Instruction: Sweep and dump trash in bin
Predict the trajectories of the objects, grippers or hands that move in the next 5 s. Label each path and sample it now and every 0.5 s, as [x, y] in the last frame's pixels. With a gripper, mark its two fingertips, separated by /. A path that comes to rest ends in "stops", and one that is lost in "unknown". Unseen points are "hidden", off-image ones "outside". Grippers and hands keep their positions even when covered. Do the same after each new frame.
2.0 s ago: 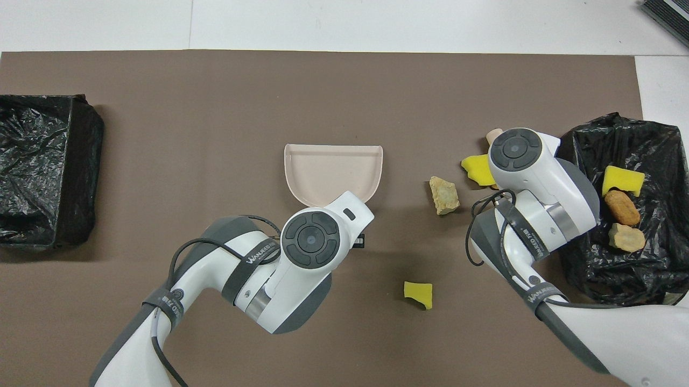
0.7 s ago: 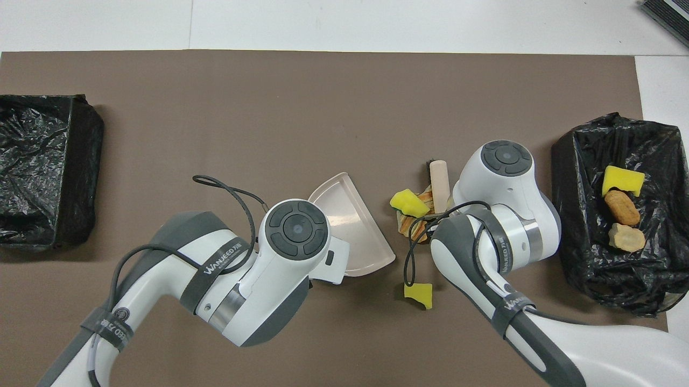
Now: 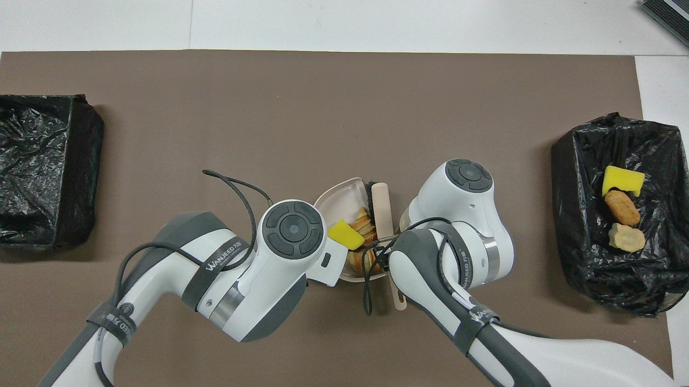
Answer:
beige dustpan: [343, 233] [344, 233] [342, 251] [340, 283] [345, 280] [346, 279] [345, 270] [341, 258] [329, 244] [294, 229] [157, 191]
beige hand brush: [388, 244] [411, 239] [436, 262] [454, 319] [437, 321] [401, 310] [405, 298] [422, 286] [430, 278] [430, 277] hidden
yellow sponge piece: [346, 234] [338, 234] [333, 251] [335, 283] [340, 281] [336, 270] [343, 262] [343, 253] [330, 240] [296, 225] [160, 190]
yellow sponge piece: hidden hidden [418, 293] [418, 293] [411, 291] [376, 277] [372, 265] [373, 254] [361, 241] [328, 230] [200, 196]
oblong bread chunk: [364, 260] [362, 261] [359, 278] [360, 309] [365, 308] [362, 306] [362, 296] [359, 284] [346, 271] [312, 260] [185, 227]
wedge-shaped bread chunk: [363, 226] [355, 226] [349, 243] [353, 274] [358, 271] [349, 258] [350, 246] [349, 235] [337, 221] [305, 206] [172, 167]
robot's left gripper: [288, 262]/[283, 249] [288, 259]/[284, 245] [272, 282]/[269, 267] [279, 303]/[277, 288] [285, 300]/[283, 285] [285, 298]/[283, 283] [284, 288]/[282, 274] [284, 279]/[282, 265] [252, 252]/[250, 238] [149, 220]/[148, 204] [17, 202]/[14, 184]
robot's right gripper: [394, 265]/[384, 268] [421, 258]/[411, 259] [452, 295]/[440, 296] [471, 354]/[459, 355] [450, 351]/[439, 353] [401, 332]/[391, 333] [407, 321]/[397, 323] [434, 309]/[423, 310] [442, 300]/[431, 302] [423, 309]/[411, 311] [380, 349]/[368, 351]

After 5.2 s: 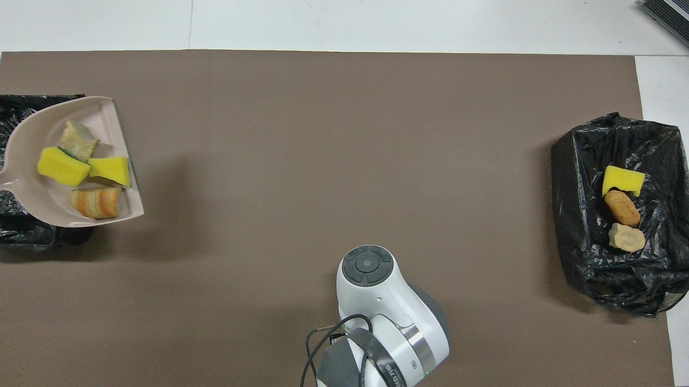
beige dustpan: [60, 163] [1, 144] [0, 153] hidden hidden hidden [80, 162] [186, 161] [289, 161] [316, 169] [353, 182]
yellow sponge piece: [64, 166] [1, 153] hidden [48, 126] [49, 126] [50, 126] hidden hidden [50, 126] stops
yellow sponge piece: [110, 170] [25, 156] [17, 176] [15, 185] [12, 182] [12, 181] [12, 181] hidden [12, 181] stops
oblong bread chunk: [96, 202] [11, 184] hidden [8, 211] [14, 214] [21, 219] stops
wedge-shaped bread chunk: [78, 141] [1, 131] [0, 152] [11, 154] [21, 148] [21, 148] hidden hidden [21, 148] stops
robot's left gripper: outside outside outside outside outside outside [23, 169]/[19, 152] [192, 208]/[180, 197] [296, 221]/[282, 218] [346, 231]/[332, 231] [363, 230]/[349, 231]
robot's right gripper: [369, 354]/[358, 356] [371, 358]/[347, 361] [411, 322]/[366, 327] [492, 263]/[446, 271] [554, 231]/[506, 238] [582, 198]/[531, 202] [641, 176]/[586, 174] [647, 175]/[590, 171] [646, 166]/[591, 161] stops

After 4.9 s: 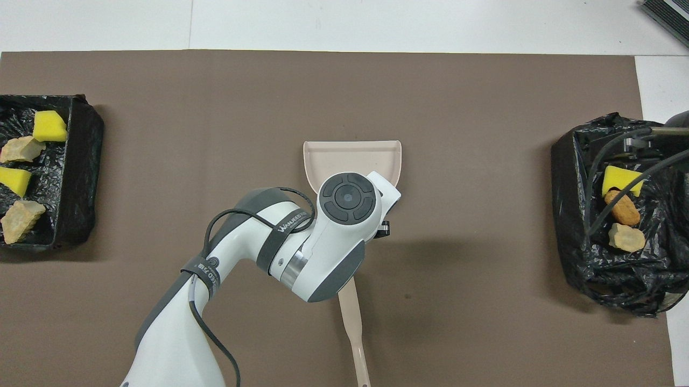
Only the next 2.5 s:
robot's left gripper: [362, 232]/[348, 233] [367, 223]/[333, 224] [289, 212]/[242, 211] [157, 215]/[103, 208] [96, 201]/[31, 196] [86, 192]/[21, 183]

